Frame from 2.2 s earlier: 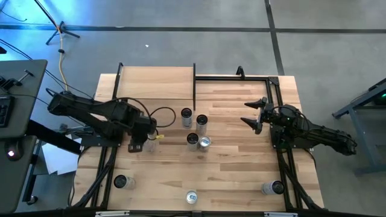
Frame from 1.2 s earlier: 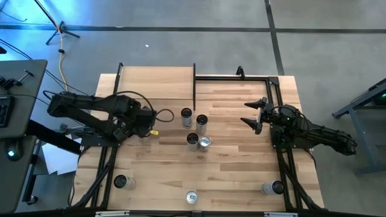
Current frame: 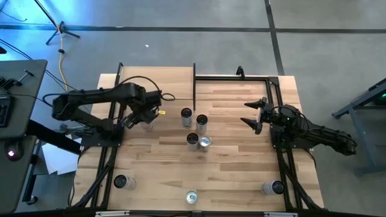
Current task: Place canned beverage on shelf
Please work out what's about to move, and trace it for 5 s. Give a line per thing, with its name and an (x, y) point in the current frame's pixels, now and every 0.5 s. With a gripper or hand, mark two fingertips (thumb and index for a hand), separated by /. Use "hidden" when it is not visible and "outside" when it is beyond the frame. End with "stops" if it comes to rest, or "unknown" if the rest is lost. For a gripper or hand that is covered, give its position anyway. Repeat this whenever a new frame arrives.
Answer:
robot's left gripper: (147, 113)/(141, 120) (148, 112)/(141, 122) (148, 111)/(140, 125) (151, 117)/(159, 131) (151, 128)/(166, 134) (144, 134)/(160, 134) (144, 132)/(160, 130) (145, 128)/(161, 127) (141, 126)/(156, 125) (144, 123)/(159, 124) (144, 123)/(160, 124)

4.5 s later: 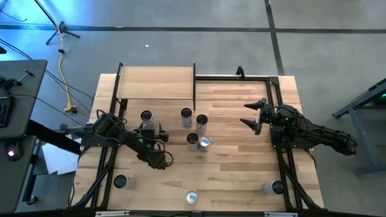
robot's left gripper: (144, 123)/(159, 124) (144, 123)/(160, 123) (146, 121)/(161, 122) (147, 120)/(162, 121) (147, 120)/(162, 121) (147, 120)/(162, 121) (147, 120)/(163, 121) (148, 120)/(163, 121) (149, 120)/(164, 121) stops

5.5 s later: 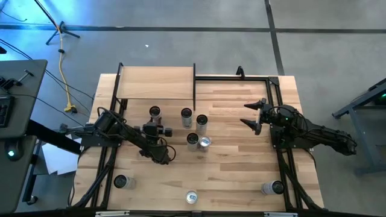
silver can with black lid: (156, 116) (157, 114) (157, 114) (157, 114) (157, 114) (157, 114) (157, 113) (157, 111) (157, 110) stops
robot's left gripper: (154, 117)/(158, 118) (156, 118)/(156, 118) (153, 119)/(154, 119) (151, 124)/(158, 125) (149, 125)/(159, 125) (153, 121)/(164, 122) (156, 118)/(167, 120) (156, 114)/(167, 115) (153, 111)/(165, 111) (152, 109)/(164, 108) (151, 107)/(163, 108)

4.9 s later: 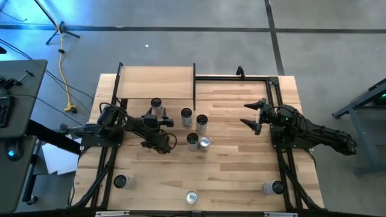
silver can with black lid: (158, 108) (158, 108) (158, 108) (158, 108) (159, 108) (160, 111) (160, 112) (157, 104) (147, 89) (137, 81) (128, 77)
robot's left gripper: (152, 108)/(164, 108) (152, 105)/(164, 106) (153, 104)/(164, 105) (154, 104)/(163, 105) (156, 105)/(163, 105) (158, 107)/(165, 108) (158, 107)/(165, 109) (155, 99)/(163, 102) (143, 84)/(151, 86) (133, 78)/(142, 78) (124, 75)/(132, 73)

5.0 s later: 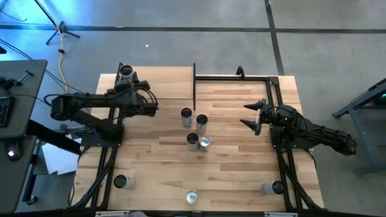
silver can with black lid: (128, 77) (128, 76) (128, 74) (129, 72) (133, 69) (134, 68) (129, 66) stops
gloved human hand: outside outside (133, 216)/(114, 216) (135, 216)/(115, 216) (136, 214)/(114, 216) (135, 210)/(112, 216) (130, 204)/(110, 213) (130, 201)/(110, 210) (129, 199)/(109, 209) (130, 199)/(110, 208) (129, 200)/(115, 208)
robot's left gripper: (124, 75)/(132, 73) (118, 72)/(126, 69) (123, 73)/(131, 71) (124, 72)/(132, 69) (128, 68)/(136, 65) (128, 66)/(136, 63) (123, 65)/(130, 61) stops

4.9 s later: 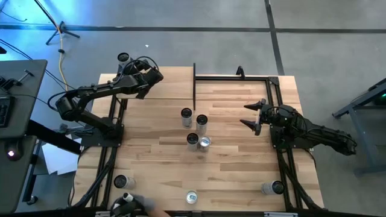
gloved human hand: (129, 200)/(113, 208) (130, 202)/(119, 209) (130, 203)/(118, 210) (129, 202)/(119, 211) (130, 200)/(118, 208) (130, 198)/(117, 206) (131, 198)/(118, 206) (135, 203)/(123, 210) outside outside outside
robot's left gripper: (120, 64)/(129, 59) (123, 65)/(132, 60) (123, 65)/(132, 60) (123, 65)/(132, 60) (123, 65)/(132, 60) (121, 64)/(130, 59) (121, 64)/(130, 58) (122, 66)/(134, 59) (124, 69)/(137, 64) (129, 80)/(142, 78) (141, 106)/(153, 106)

